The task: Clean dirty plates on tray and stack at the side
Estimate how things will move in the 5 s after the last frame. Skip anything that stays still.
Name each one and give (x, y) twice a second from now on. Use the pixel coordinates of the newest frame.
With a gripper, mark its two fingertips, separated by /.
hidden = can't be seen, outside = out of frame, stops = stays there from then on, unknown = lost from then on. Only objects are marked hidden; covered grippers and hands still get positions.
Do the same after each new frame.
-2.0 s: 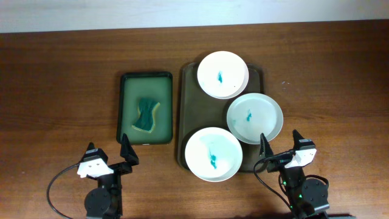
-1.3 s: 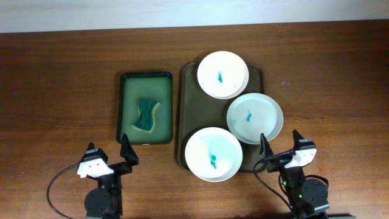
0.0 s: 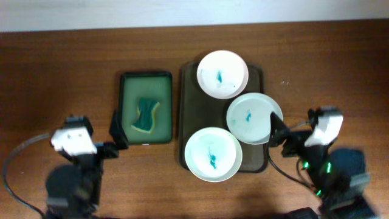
green and yellow sponge: (146, 115) (146, 116) (147, 118) (153, 117) (155, 113) (174, 85) (221, 92) (248, 112) (237, 112) (249, 116) (202, 80)
pale blue plate: (255, 119) (255, 119) (255, 119) (255, 119) (255, 119) (254, 117) (251, 112) (249, 116) stops
robot's left gripper: (76, 117)/(115, 111) (116, 102)/(145, 101) (147, 112)/(152, 111) (153, 116)/(158, 116) (157, 122)/(157, 122) (171, 81)/(171, 81) (223, 89)/(223, 89) (245, 113)/(245, 113) (243, 109)/(243, 109) (248, 121)/(248, 121) (206, 79)/(206, 79)
robot's right gripper: (273, 112)/(307, 110) (253, 101)/(279, 101) (250, 119)/(268, 121) (285, 119)/(306, 127) (286, 115)/(309, 124) (277, 117)/(285, 120) (275, 119)/(275, 119) (273, 121)/(273, 121) (275, 122)/(275, 122) (271, 122)/(271, 122) (271, 123)/(271, 123)

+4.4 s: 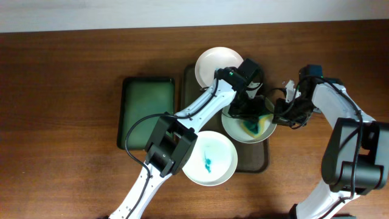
green and yellow sponge: (258, 123) (212, 87) (168, 96) (151, 110) stops
pale blue plate: (249, 118) (247, 118) (246, 118) (252, 109) (259, 97) (256, 102) (257, 102) (263, 99) (300, 112) (308, 115) (308, 115)
white plate: (208, 158) (208, 158) (208, 158) (208, 158) (208, 158) (208, 158) (208, 158) (208, 158) (208, 158) (208, 158) (223, 133)
robot's left gripper: (259, 121)/(259, 121) (212, 99)/(212, 99) (147, 89)/(147, 89) (129, 90)/(160, 86) (118, 98)/(151, 95) stops
robot's right gripper: (274, 122)/(274, 122) (270, 122)/(270, 122) (271, 125)/(272, 125) (283, 116)/(283, 117) (279, 97)/(280, 97) (281, 98)/(282, 98) (283, 98)/(283, 98) (289, 97)/(289, 97) (332, 124)/(335, 127) (235, 147)/(247, 144) (247, 134)/(247, 134)

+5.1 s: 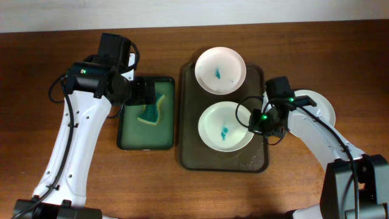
green and yellow sponge: (151, 109) (151, 109) (151, 111) (149, 90) (199, 104) (221, 125) (217, 120) (223, 122) (167, 100) (141, 103) (142, 108)
white plate: (226, 127) (226, 130) (226, 130) (226, 130) (225, 129) (225, 127) (225, 125) (226, 127) (221, 127) (227, 124) (231, 113)
robot's left gripper: (117, 98)/(151, 95) (125, 99)/(153, 97) (153, 114)/(153, 114) (149, 92)/(149, 92) (197, 102)/(197, 102) (225, 132)/(225, 132) (221, 121)/(221, 121) (220, 130)/(220, 130) (170, 96)/(170, 96) (138, 105)/(152, 103) (110, 79)/(145, 71)
robot's right gripper: (252, 129)/(253, 130) (249, 116)/(258, 117) (252, 120)/(266, 121) (251, 127)/(258, 127) (250, 129)/(250, 129) (250, 129)/(250, 129) (253, 129)/(253, 129) (250, 129)/(250, 129) (247, 130)/(247, 130) (249, 133)/(249, 133) (264, 112)/(265, 112)

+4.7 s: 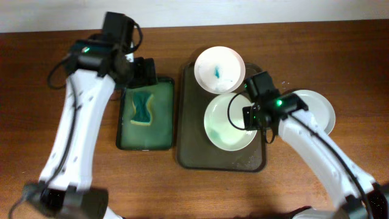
white plate: (231, 122) (232, 107) (232, 110) (243, 108) (280, 100) (314, 114) (308, 114) stops
pale pink plate: (220, 71) (220, 71) (220, 71) (220, 71) (220, 71) (220, 71) (220, 71) (220, 71) (220, 71) (232, 93) (222, 118)
robot's left gripper: (119, 85)/(151, 79) (110, 79)/(145, 71) (110, 79)/(145, 71) (110, 79)/(145, 71) (110, 79)/(145, 71) (110, 79)/(145, 71) (110, 79)/(145, 71) (110, 79)/(145, 71) (110, 79)/(145, 71) (110, 79)/(145, 71) (110, 83)/(146, 76)
robot's right gripper: (257, 119)/(257, 119) (255, 106)/(255, 106) (248, 105)/(248, 105) (246, 106)/(246, 106) (313, 99)/(313, 99) (311, 101)/(322, 109) (250, 77)/(265, 75) (251, 75)/(264, 76) (249, 68)/(262, 68) (255, 82)/(255, 82) (248, 105)/(263, 107)

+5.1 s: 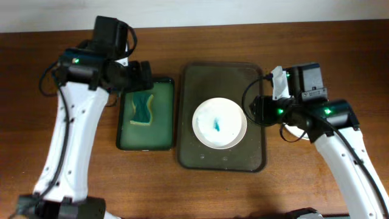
green and yellow sponge: (142, 108) (140, 111) (142, 110) (156, 100) (193, 115) (230, 133) (201, 117) (220, 120) (140, 109) stops
pale pink plate: (219, 123) (219, 123) (219, 123) (219, 123) (220, 124) (221, 125) (217, 119) (221, 117) (250, 126) (242, 103) (246, 103)
robot's left gripper: (111, 86)/(146, 79) (141, 117)/(141, 117) (143, 117)/(143, 117) (147, 99)/(147, 99) (207, 112)/(207, 112) (238, 128)/(238, 128) (196, 114)/(196, 114) (225, 116)/(225, 116) (132, 102)/(134, 101) (90, 93)/(129, 87) (90, 93)/(129, 87)
robot's right gripper: (251, 107)/(267, 106) (250, 116)/(266, 116) (256, 119)/(272, 120) (251, 118)/(263, 119) (243, 120)/(243, 120) (245, 121)/(245, 121) (243, 122)/(243, 122) (247, 121)/(247, 121) (276, 122)/(276, 122) (265, 103)/(265, 103) (268, 103)/(268, 103)

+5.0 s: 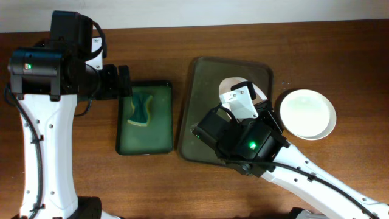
pale pink plate: (246, 103) (243, 100) (243, 100) (243, 100) (243, 100) (243, 100) (239, 104) (258, 100) (298, 107) (308, 113) (308, 113)
robot's right gripper: (268, 103)/(268, 103) (266, 101)/(266, 101) (266, 101)/(266, 101) (266, 101)/(266, 101) (265, 101)/(266, 101) (265, 101)/(265, 101) (263, 102)/(263, 102) (241, 120)/(241, 120) (333, 121)/(333, 121) (249, 132)/(279, 117) (275, 134)/(308, 133)

